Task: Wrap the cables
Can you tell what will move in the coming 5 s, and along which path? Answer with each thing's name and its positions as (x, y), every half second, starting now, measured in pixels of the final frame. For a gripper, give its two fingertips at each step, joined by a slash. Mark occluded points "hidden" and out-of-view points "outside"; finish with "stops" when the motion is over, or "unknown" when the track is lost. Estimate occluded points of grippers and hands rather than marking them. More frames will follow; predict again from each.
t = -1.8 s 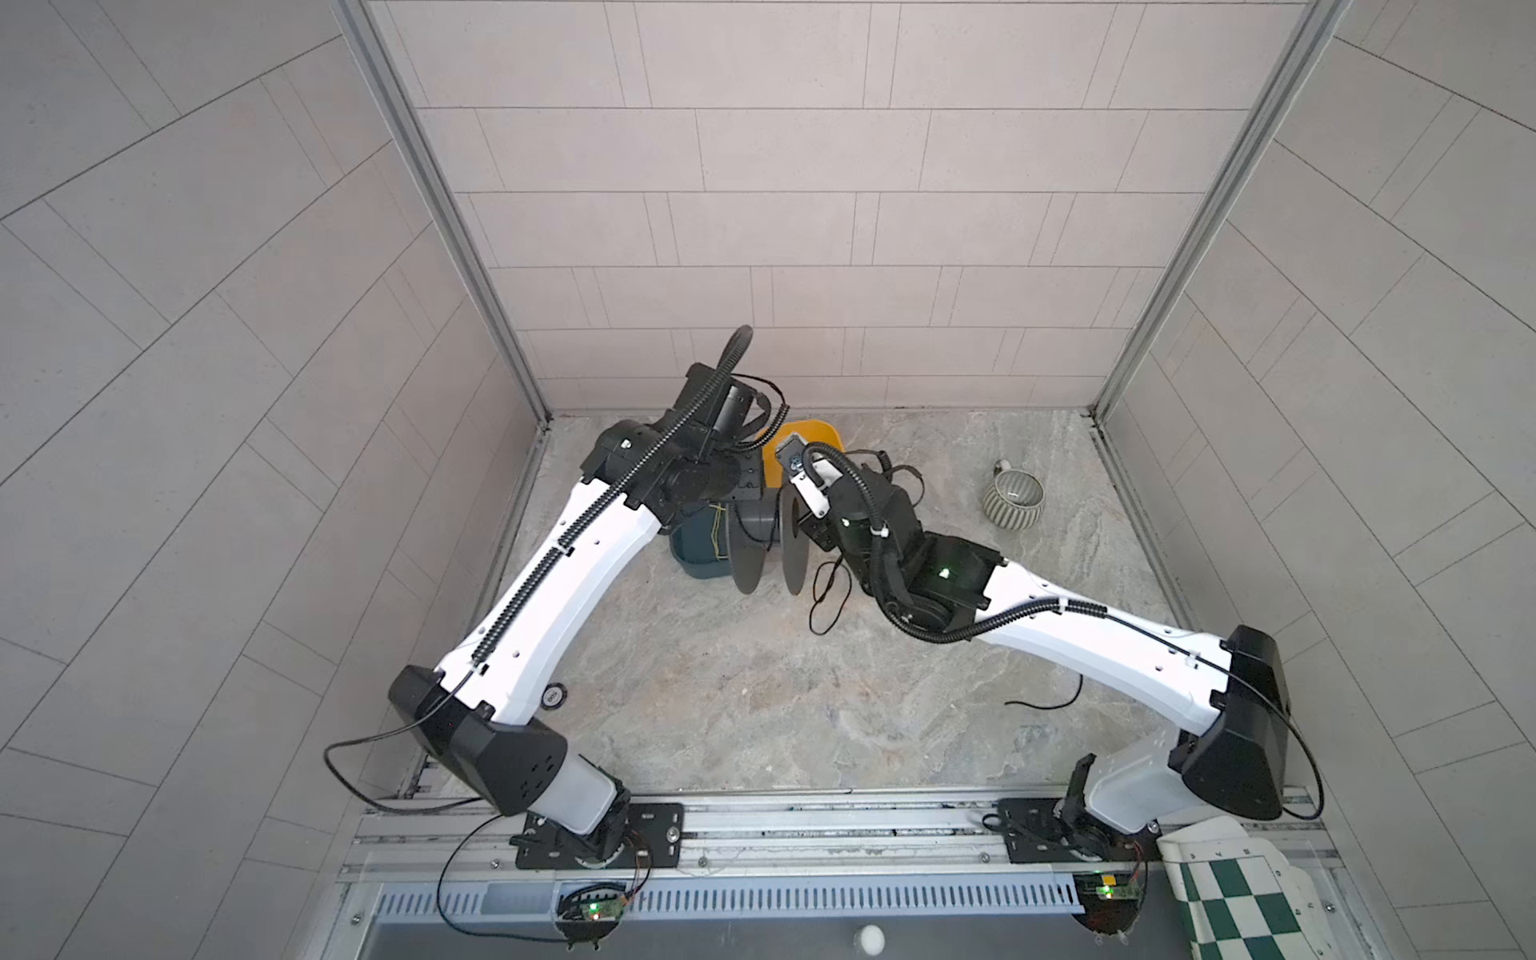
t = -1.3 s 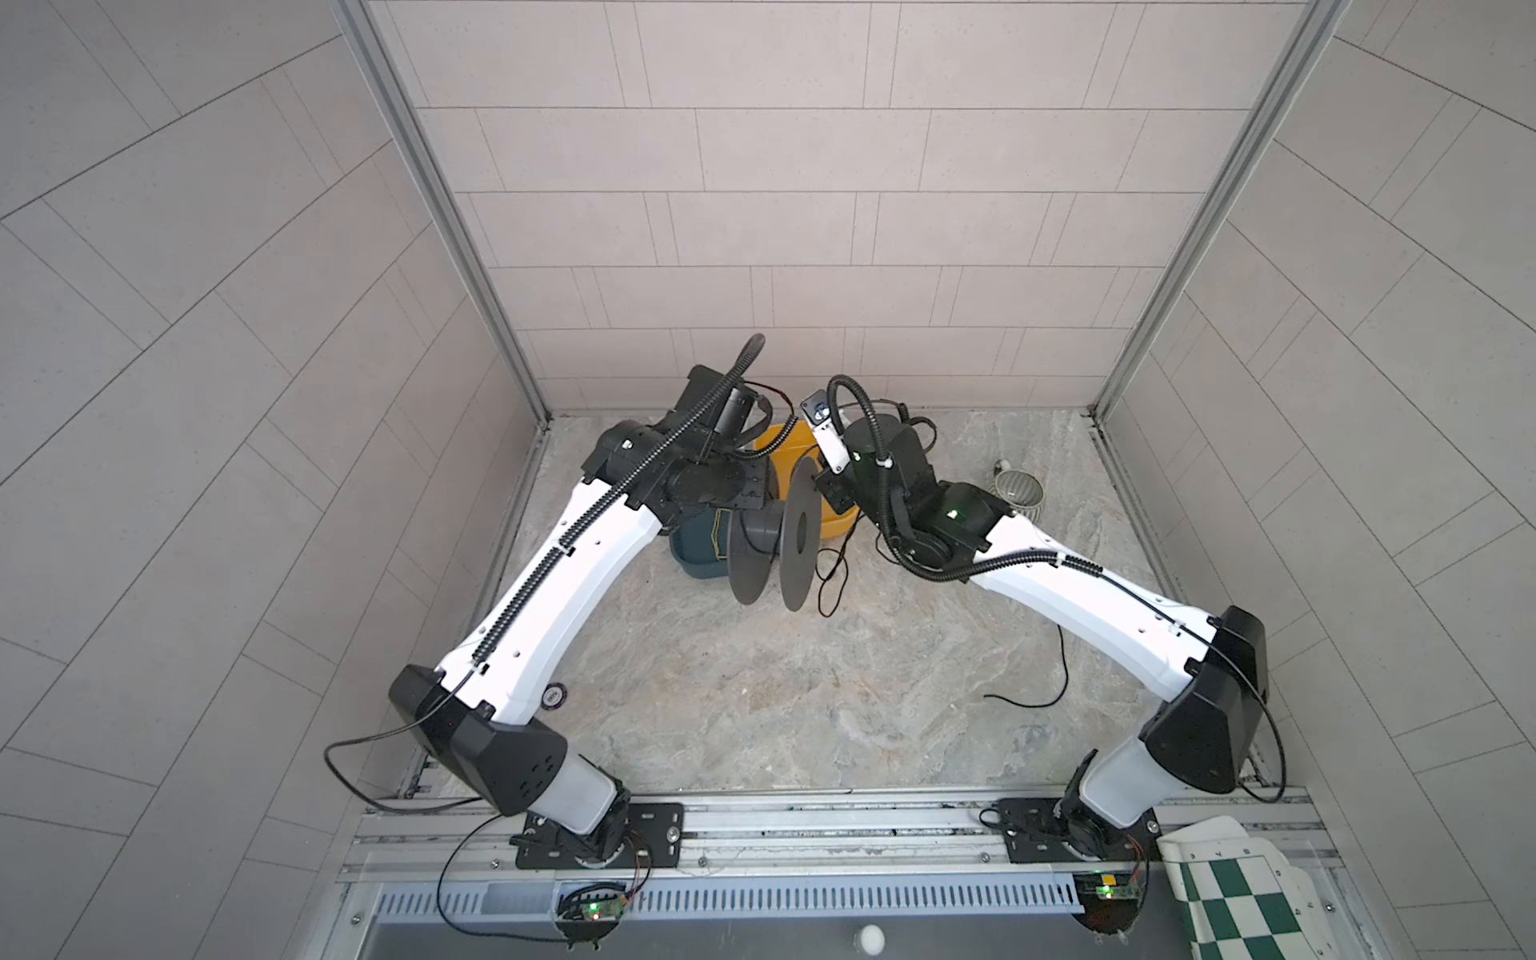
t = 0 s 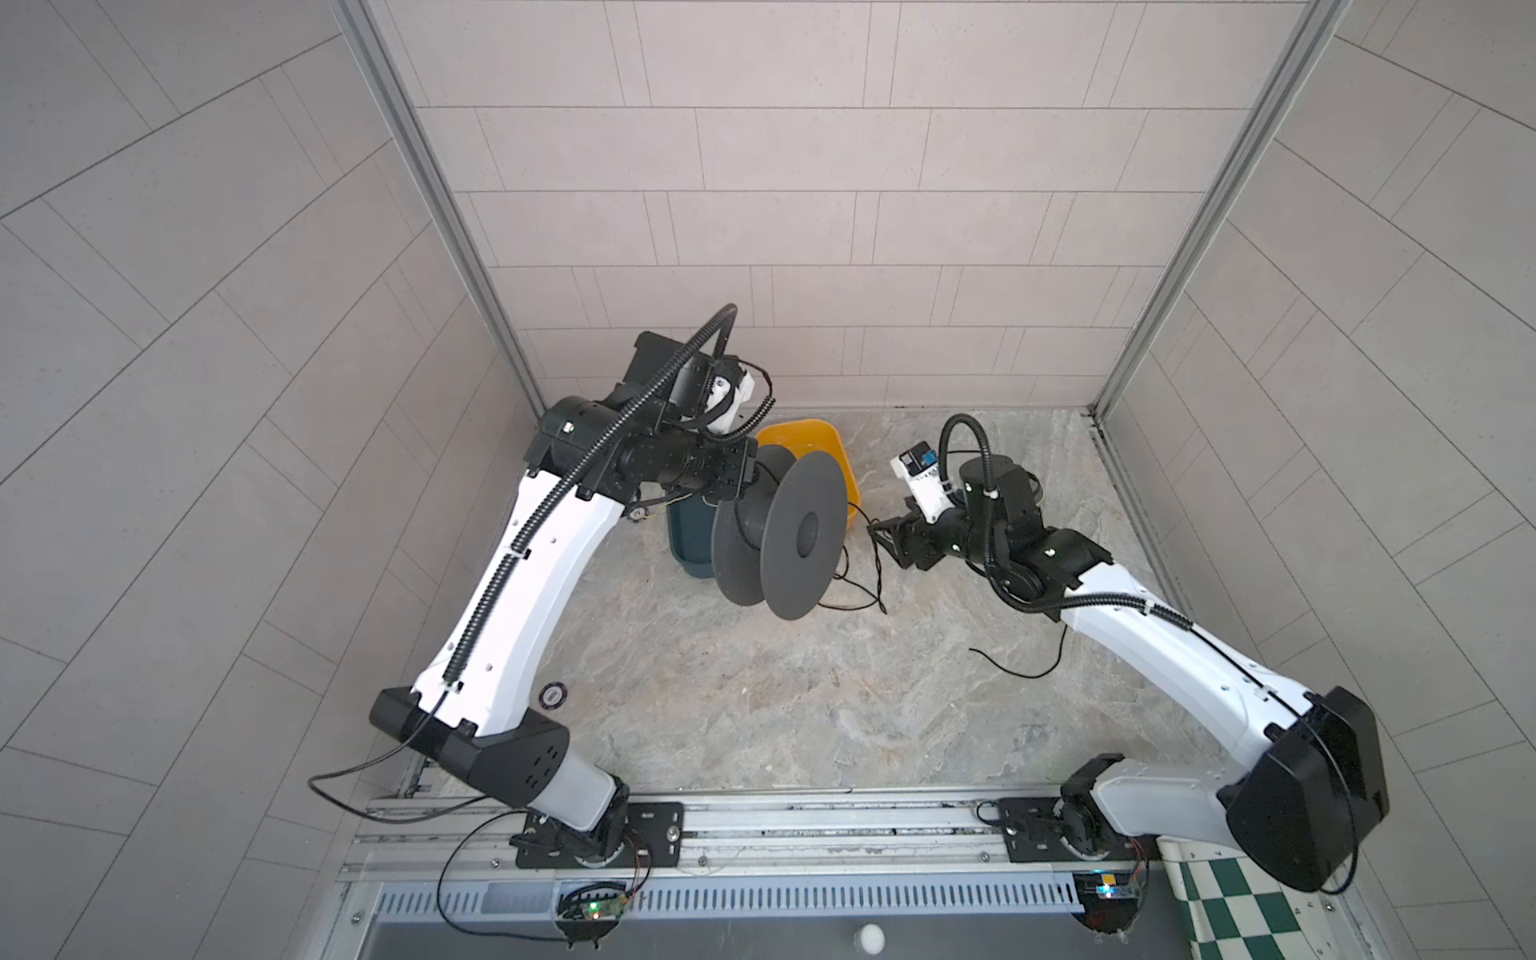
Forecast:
grey cable spool: (780, 530) (782, 535) (749, 506) (746, 499) (744, 491) (743, 485) (752, 486) (759, 487) (761, 487) (757, 476) (744, 467)
black cable: (914, 588) (914, 588) (917, 562) (922, 556) (927, 551) (930, 545) (925, 536) (922, 529) (922, 529) (918, 531) (911, 540)
left gripper: (749, 502)/(742, 521) (751, 506)/(744, 526) (718, 485)/(715, 504) (713, 479)/(712, 498) (709, 473)/(708, 492) (707, 468)/(707, 487) (716, 469)/(716, 489) (722, 470)/(722, 490) (722, 470)/(722, 490) (718, 462)/(721, 481) (707, 458)/(714, 477)
right gripper: (869, 533)/(878, 518) (854, 521)/(859, 516) (910, 502)/(914, 497) (923, 514)/(931, 507) (937, 526)/(947, 517) (938, 539)/(951, 529) (890, 560)/(904, 549) (850, 574)/(862, 562) (845, 549)/(852, 542) (850, 553)/(855, 548) (844, 591)/(849, 587)

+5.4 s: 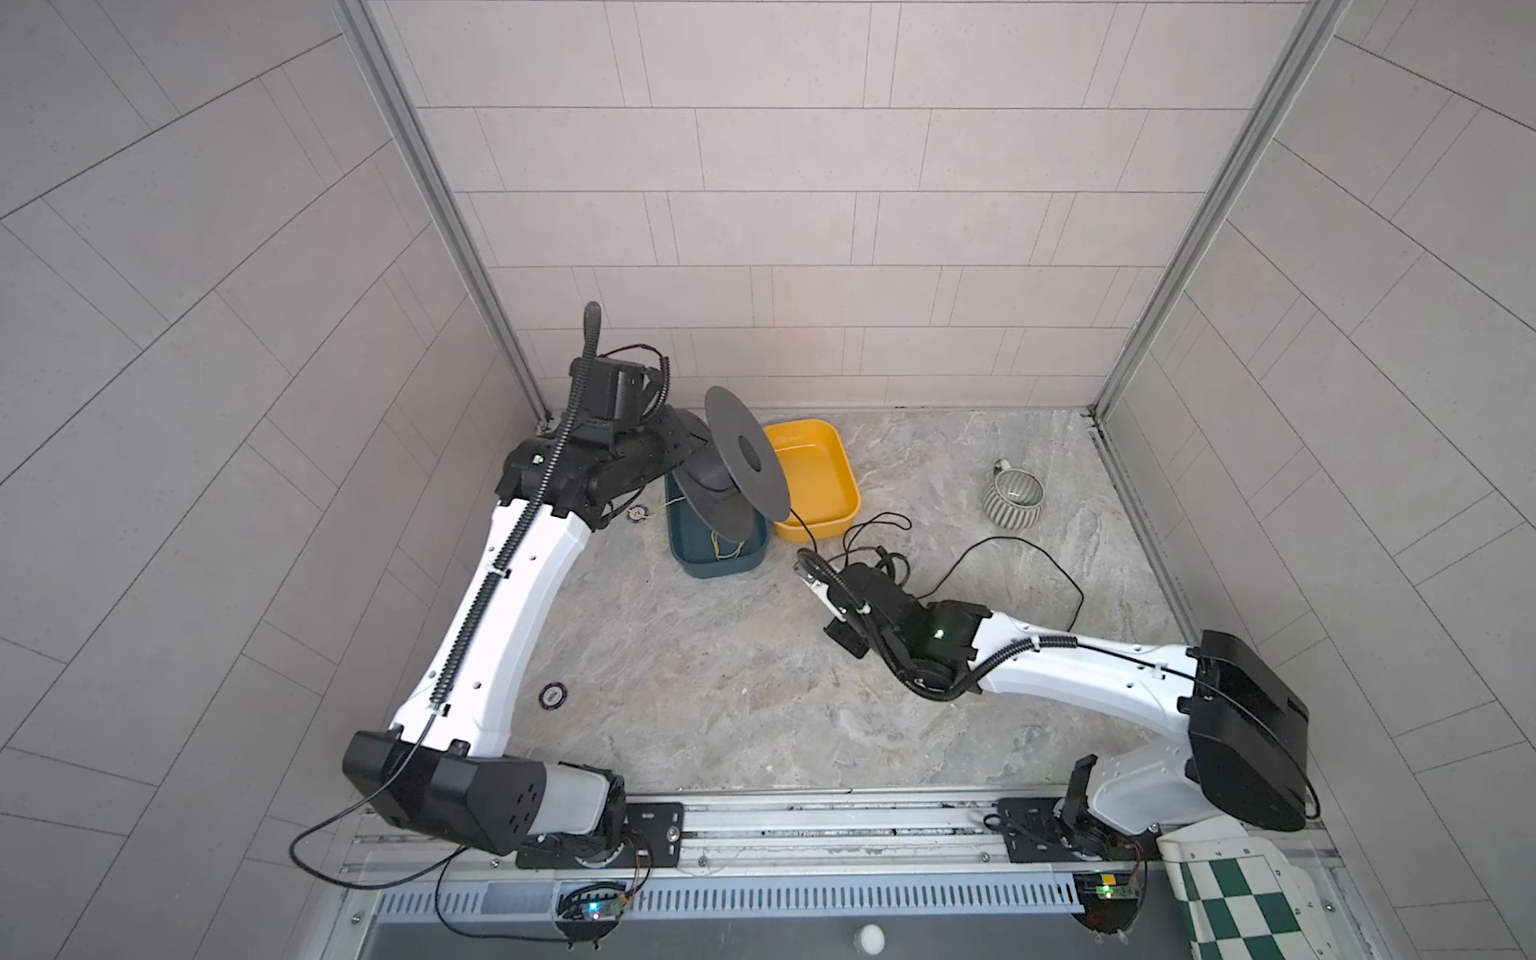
grey cable spool: (730, 466) (734, 482) (754, 502) (764, 531) (765, 538) (763, 550) (761, 550) (763, 545) (763, 547) (703, 490) (641, 463)
black cable: (907, 550) (898, 562) (891, 571) (887, 580) (896, 575) (912, 571) (907, 576) (907, 576) (905, 576) (936, 523) (946, 511)
left gripper: (696, 461)/(706, 480) (706, 480)/(714, 498) (729, 495)/(731, 515) (737, 519)/(737, 538) (739, 522)/(738, 541) (737, 526)/(732, 545) (734, 521)/(727, 540) (734, 516)/(727, 535) (734, 518)/(727, 538) (672, 475)/(672, 494) (607, 458)/(614, 478)
right gripper: (828, 629)/(833, 624) (790, 638)/(795, 633) (779, 604)/(783, 599) (784, 562)/(789, 557) (800, 520)/(805, 515) (842, 504)/(847, 499) (878, 535)/(895, 526) (886, 564)/(900, 550) (886, 545)/(890, 540) (1020, 509)/(1025, 504) (1126, 518)/(1133, 514)

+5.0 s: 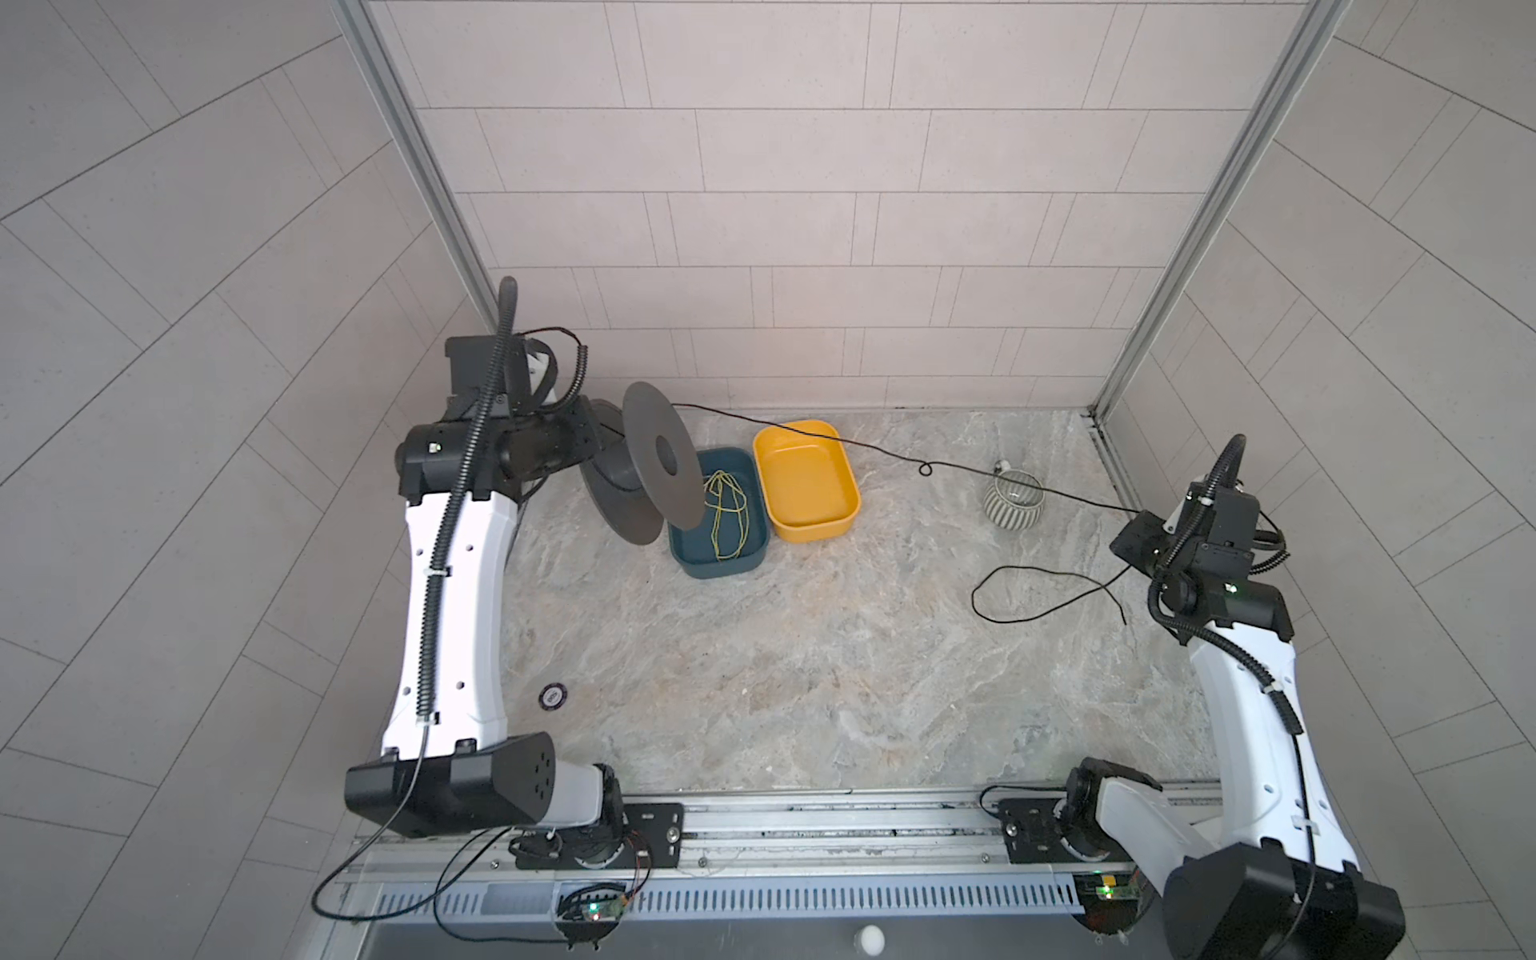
grey cable spool: (641, 463) (631, 468) (659, 471) (687, 474) (715, 478) (729, 486) (735, 487) (739, 487) (741, 487) (746, 487) (749, 468)
black cable: (946, 511) (950, 511) (941, 520) (931, 529) (922, 538) (906, 534) (903, 532) (905, 530) (898, 527) (886, 526) (874, 528)
left gripper: (607, 458)/(614, 478) (598, 463)/(605, 482) (626, 464)/(631, 483) (654, 465)/(658, 484) (682, 466)/(684, 485) (694, 470)/(694, 489) (698, 470)/(698, 490) (701, 470)/(701, 490) (702, 470)/(702, 490) (706, 470)/(706, 490) (706, 456)/(710, 475)
right gripper: (1126, 518)/(1133, 514) (1145, 533)/(1152, 528) (1099, 530)/(1109, 521) (1054, 526)/(1066, 514) (1008, 523)/(1022, 506) (922, 545)/(936, 532) (878, 553)/(892, 542) (845, 557)/(859, 547) (834, 537)/(844, 530) (833, 523)/(838, 518) (847, 538)/(852, 533)

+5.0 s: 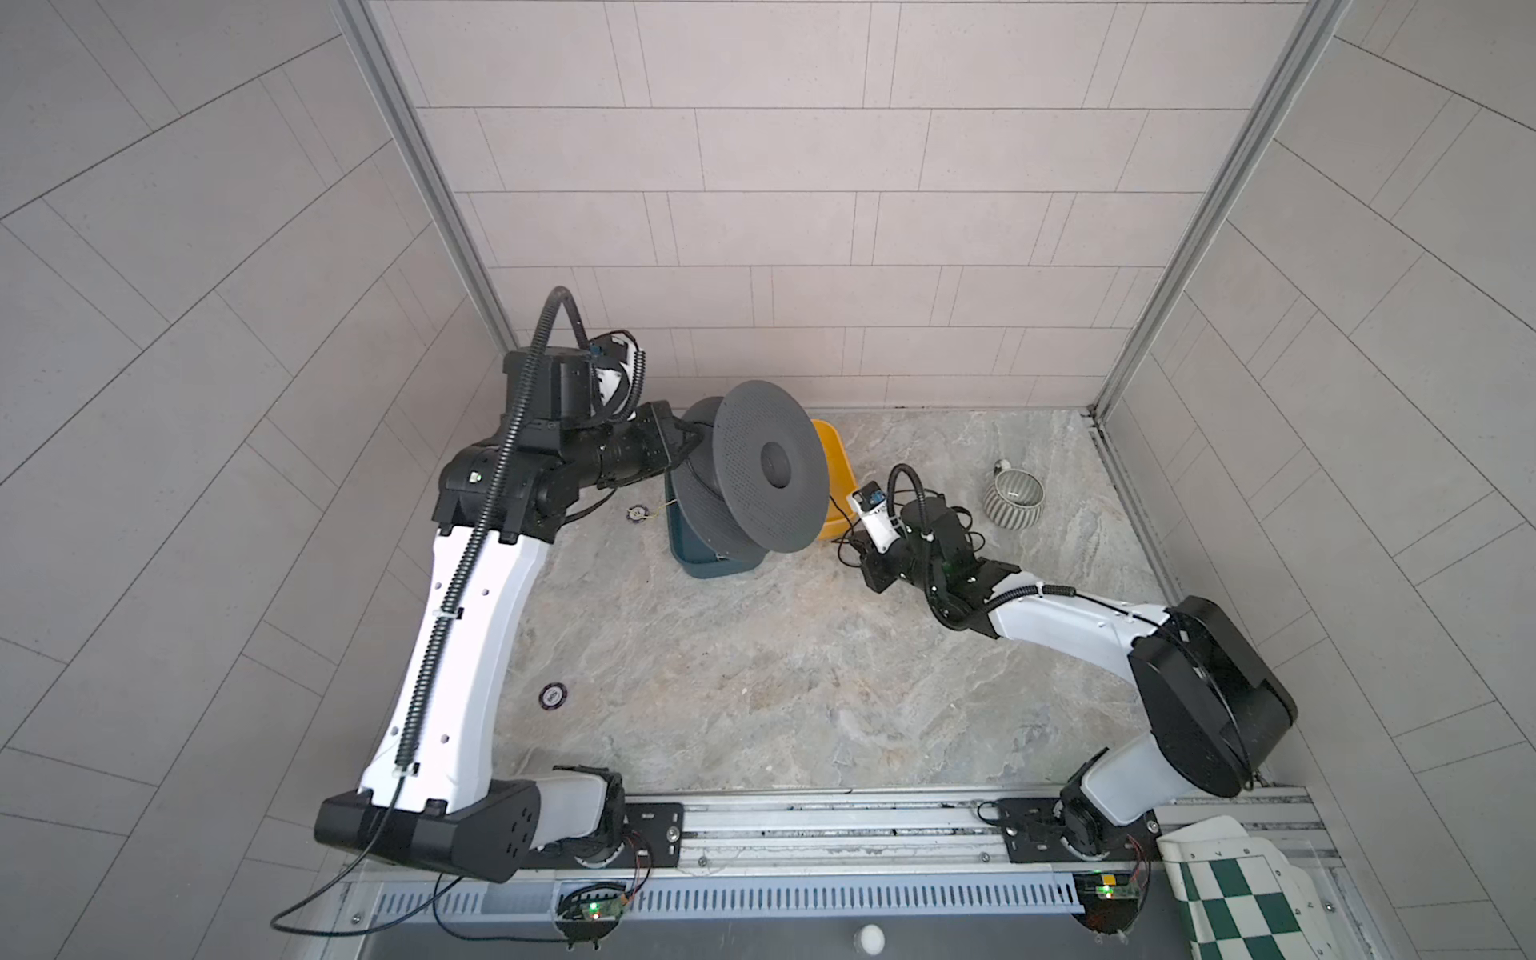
grey cable spool: (749, 468) (734, 454) (724, 456) (728, 471) (741, 498) (750, 524) (753, 526) (756, 515) stops
black cable: (874, 528) (857, 535) (833, 547) (824, 555) (830, 572) (835, 593) (827, 641) (823, 648) (829, 645) (835, 639) (836, 632)
left gripper: (706, 456)/(710, 475) (694, 446)/(701, 466) (690, 452)/(699, 472) (700, 469)/(708, 488) (718, 491)/(720, 510) (726, 511)/(726, 530) (729, 509)/(727, 529) (730, 498)/(727, 518) stops
right gripper: (847, 538)/(852, 533) (847, 586)/(852, 581) (819, 612)/(824, 607) (802, 590)/(807, 585) (791, 550)/(796, 545) (788, 503)/(795, 496) (802, 497)/(815, 488) (839, 561)/(858, 571) (818, 634)/(839, 631) (784, 650)/(801, 634) (783, 636)/(790, 631)

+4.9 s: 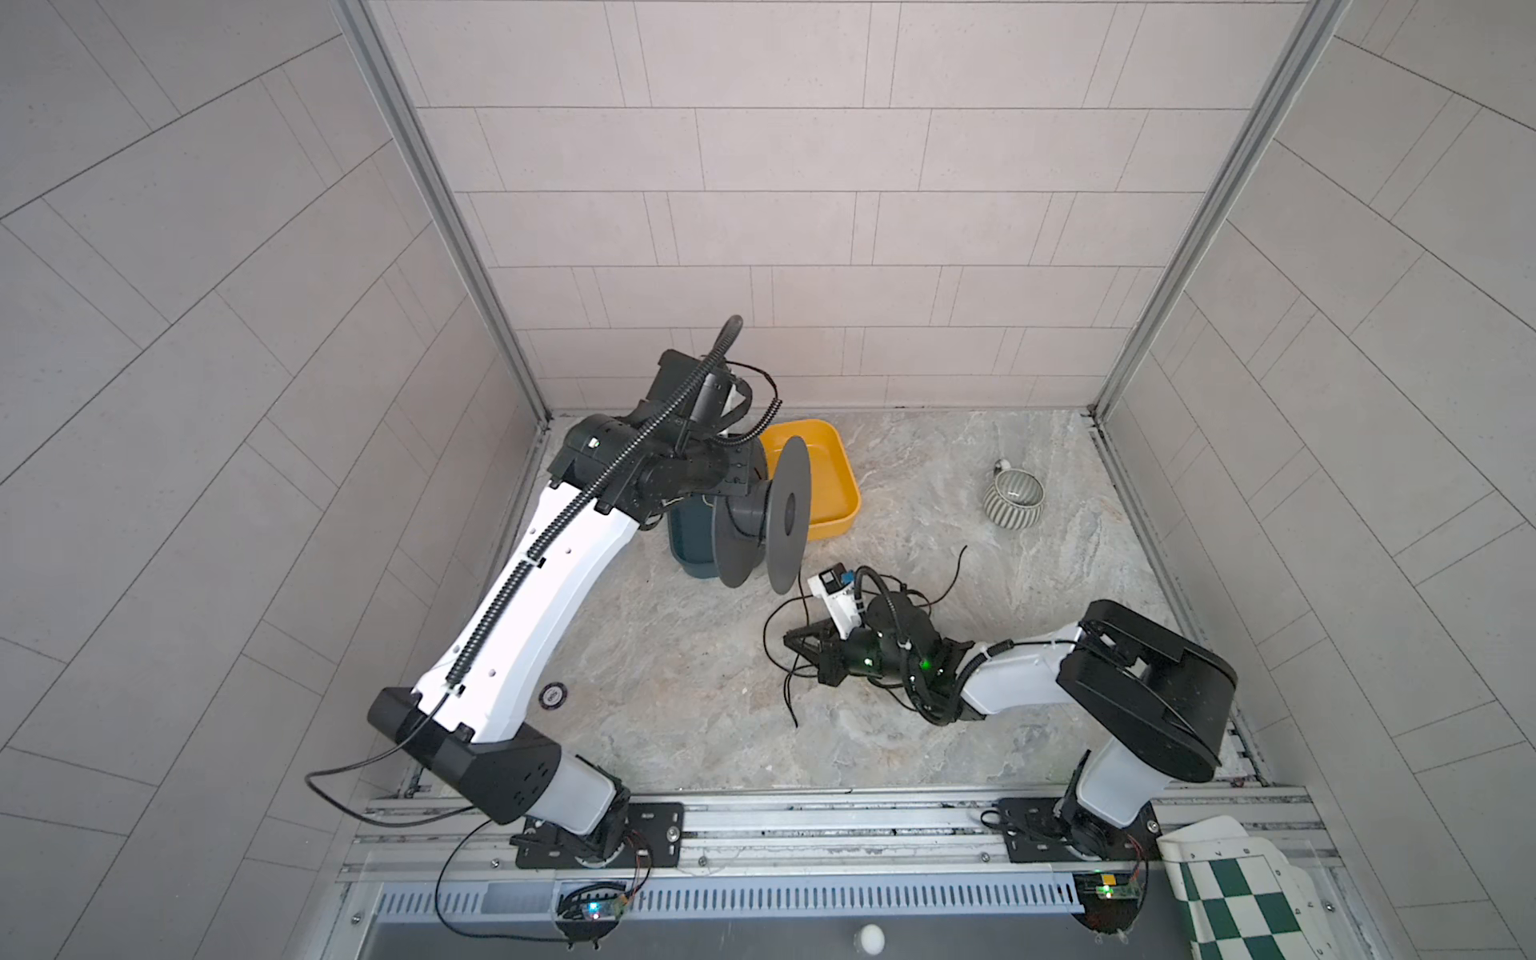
grey cable spool: (761, 514) (749, 485) (749, 496) (757, 507) (762, 527) (758, 540) (766, 547) (766, 547) (770, 549) (775, 550) (768, 509)
black cable: (835, 636) (840, 617) (845, 602) (842, 582) (832, 569) (830, 554) (845, 528) (850, 550) (854, 552) (857, 554) (869, 511)
right gripper: (782, 638)/(790, 634) (785, 624)/(790, 619) (790, 610)/(795, 605) (784, 586)/(789, 581) (785, 547)/(790, 542) (787, 497)/(792, 492) (835, 470)/(842, 466) (850, 533)/(864, 521) (844, 545)/(855, 526) (840, 550)/(847, 533) (890, 509)/(895, 504)

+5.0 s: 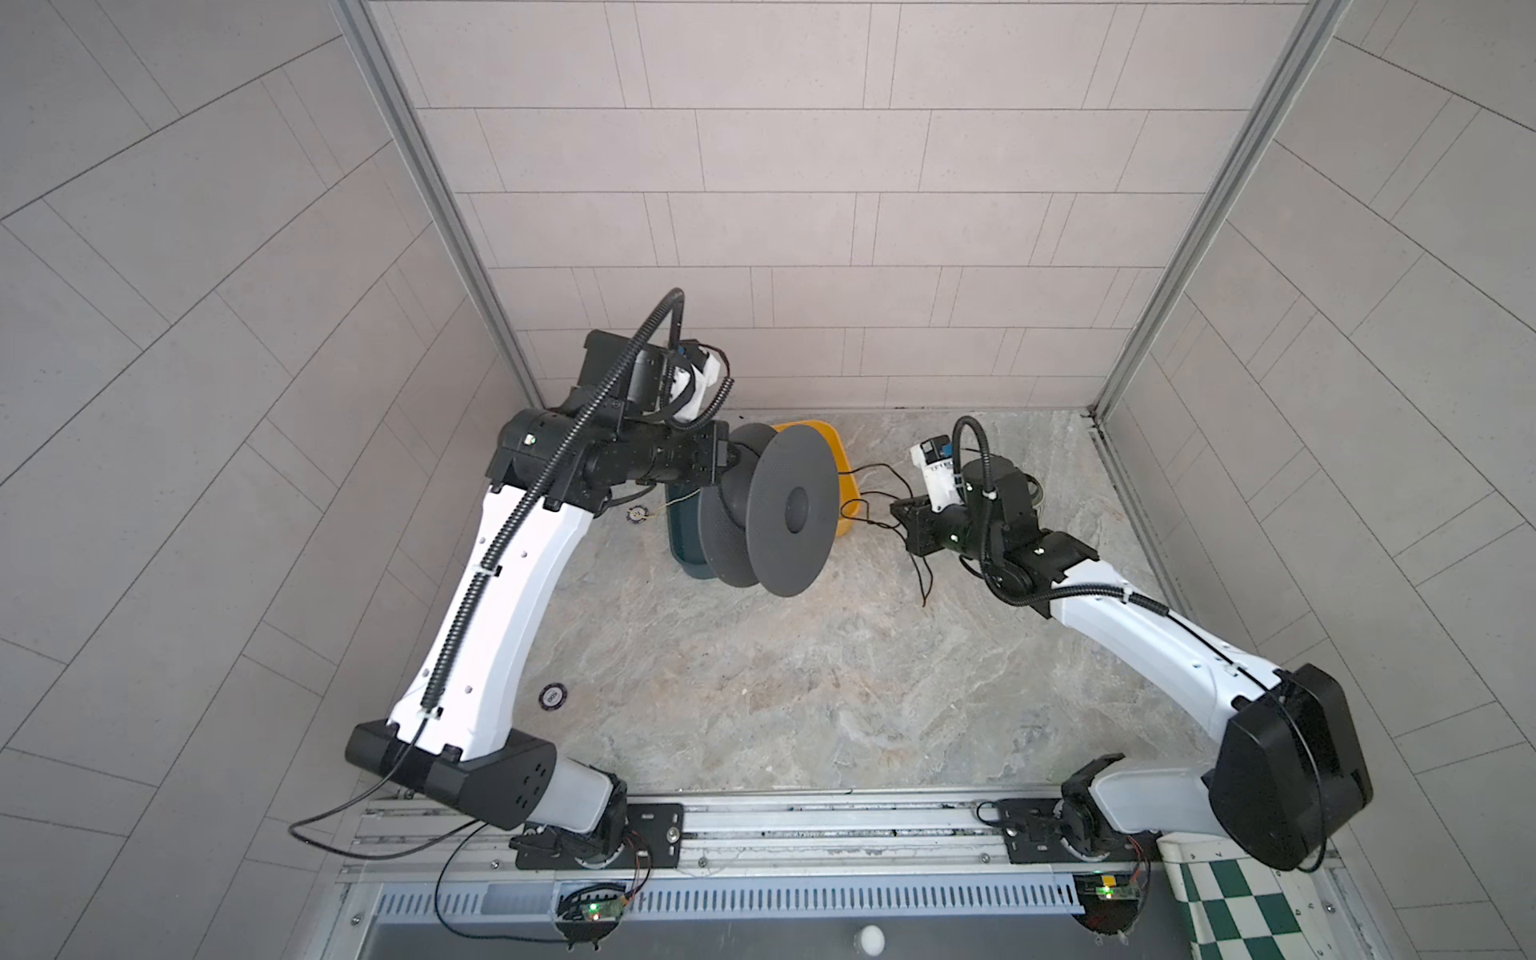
grey cable spool: (768, 509) (782, 480) (784, 480) (785, 480) (764, 482) (744, 483) (729, 488) (739, 502) (755, 510) (766, 521) (769, 519)
black cable: (869, 511) (881, 514) (860, 518) (840, 523) (820, 535) (801, 547) (784, 555) (778, 545) (790, 524) (828, 510) (828, 515)
right gripper: (890, 509)/(895, 504) (907, 526)/(912, 521) (886, 528)/(892, 522) (864, 530)/(871, 523) (844, 566)/(851, 560) (825, 602)/(830, 597) (804, 622)/(808, 618) (778, 578)/(782, 574) (790, 518)/(794, 514) (811, 471)/(817, 465) (834, 510)/(845, 497)

